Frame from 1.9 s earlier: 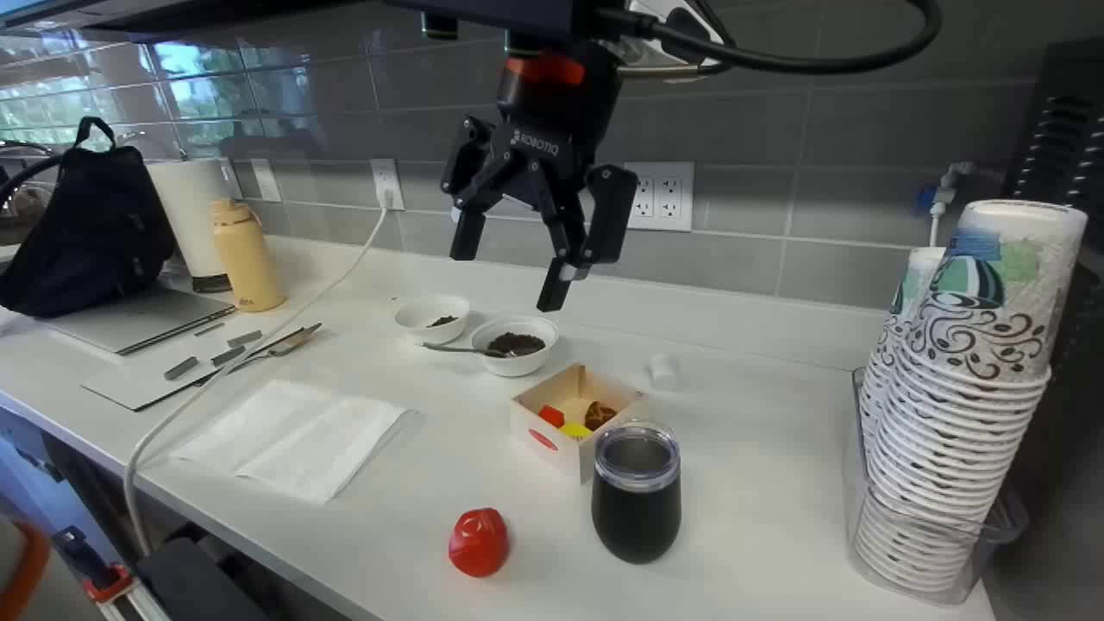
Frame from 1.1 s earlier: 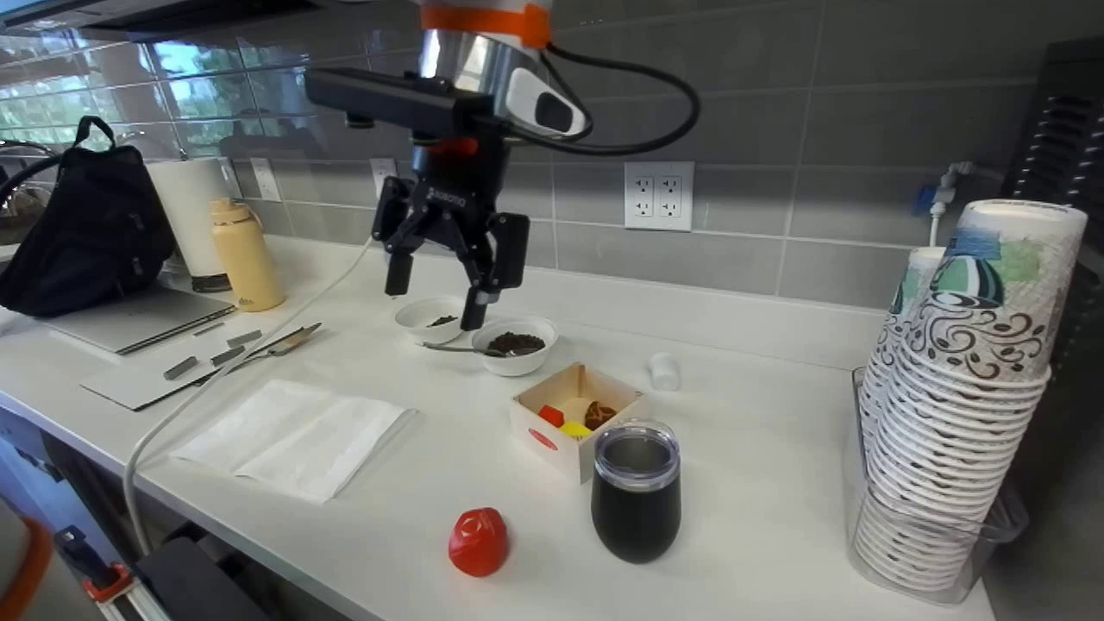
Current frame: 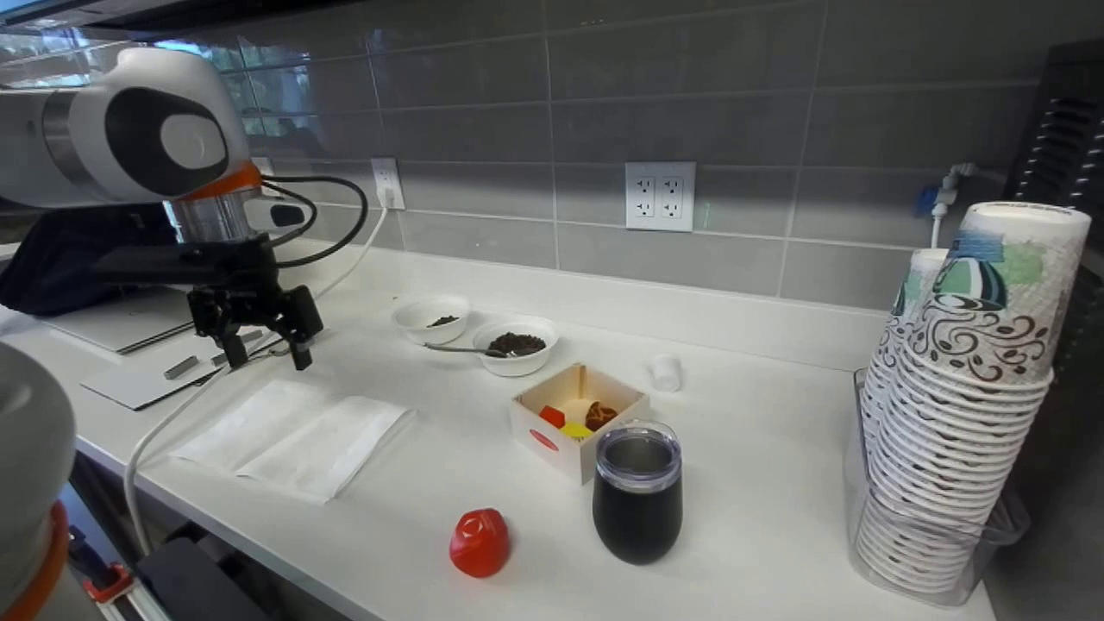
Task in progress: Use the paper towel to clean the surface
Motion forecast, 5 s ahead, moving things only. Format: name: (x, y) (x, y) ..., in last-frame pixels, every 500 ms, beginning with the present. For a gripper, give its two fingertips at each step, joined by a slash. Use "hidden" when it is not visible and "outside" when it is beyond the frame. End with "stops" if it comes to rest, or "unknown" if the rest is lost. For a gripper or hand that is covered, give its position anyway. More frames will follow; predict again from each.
white paper towel: (292, 438) (292, 438) (292, 438) (298, 438) (324, 414) (350, 389) (369, 368) (346, 370) (372, 378) (407, 388) (332, 394)
gripper: (305, 366)/(245, 365) (294, 414)/(237, 411) (293, 452)/(239, 447) (287, 456)/(263, 455) (296, 439)/(294, 439) (360, 405)/(358, 405) (352, 385)/(350, 385) (305, 388)/(303, 388) (360, 397)/(358, 396) (391, 406)/(389, 406) (314, 412)/(311, 411)

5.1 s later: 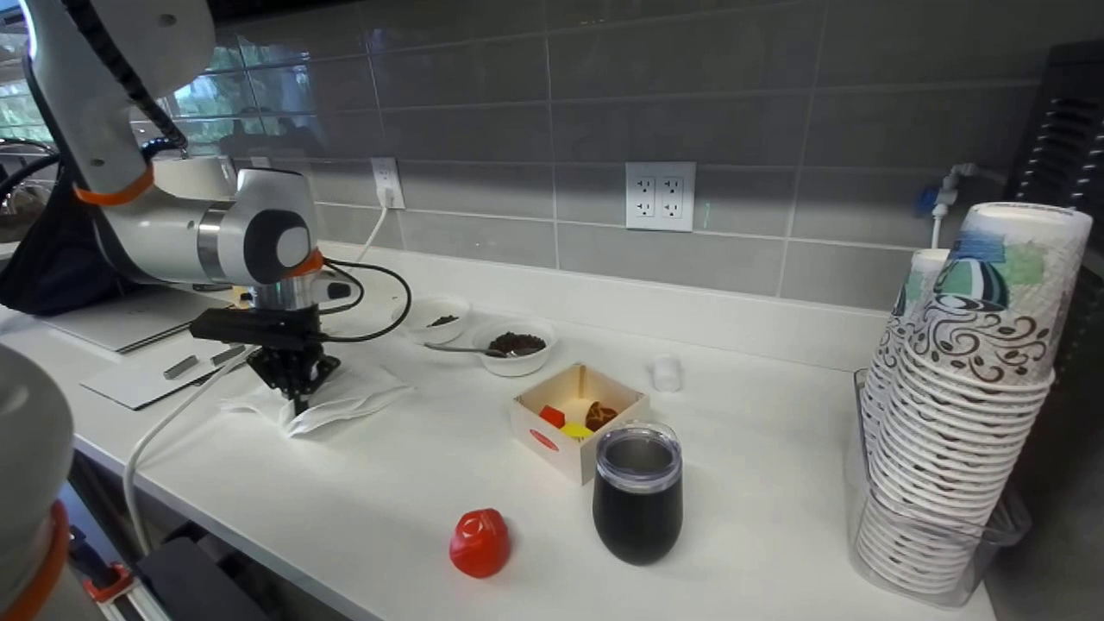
white paper towel: (321, 395) (306, 395) (367, 408) (390, 421) (325, 413) (305, 413) (363, 427) (388, 444) (341, 450) (275, 457) (314, 475)
gripper: (304, 412)/(301, 412) (285, 413)/(283, 413) (352, 425)/(350, 425) (384, 440)/(382, 440) (297, 431)/(294, 431) (270, 431)/(267, 432) (347, 443)/(344, 443) (383, 461)/(380, 461) (289, 466)/(286, 466) (225, 476)/(221, 476) (295, 479)/(292, 479)

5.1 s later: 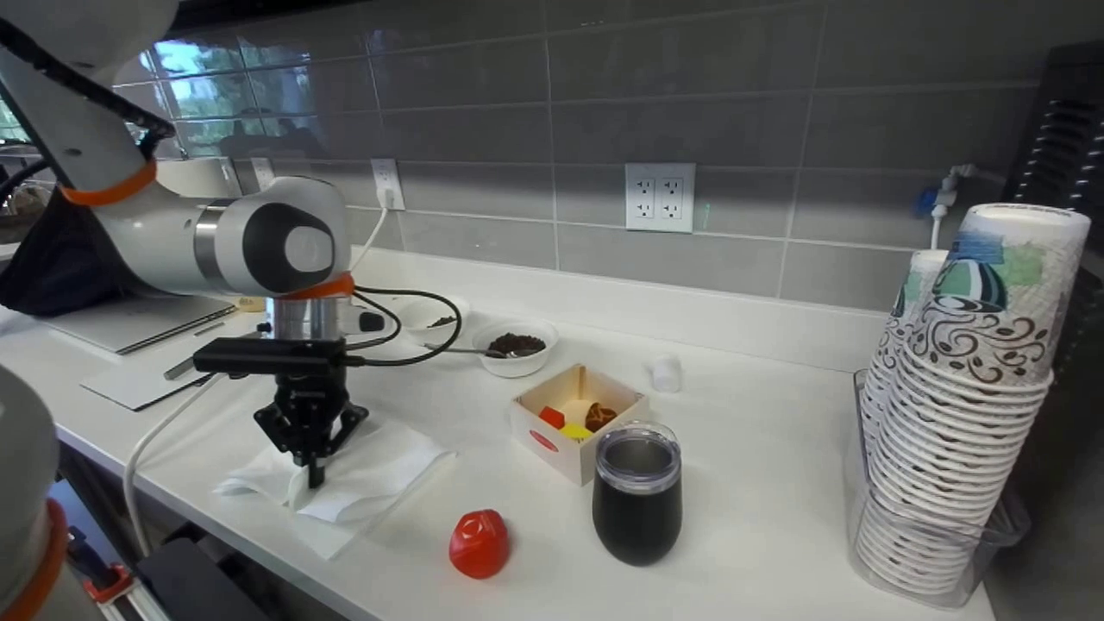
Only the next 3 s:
white paper towel: (338, 481) (364, 497) (326, 464) (328, 410) (345, 382) (346, 372) (345, 371)
gripper: (316, 483)/(313, 483) (344, 501)/(341, 500) (297, 480)/(294, 479) (306, 410)/(303, 410) (331, 384)/(328, 384) (348, 372)/(322, 373) (347, 335)/(292, 338)

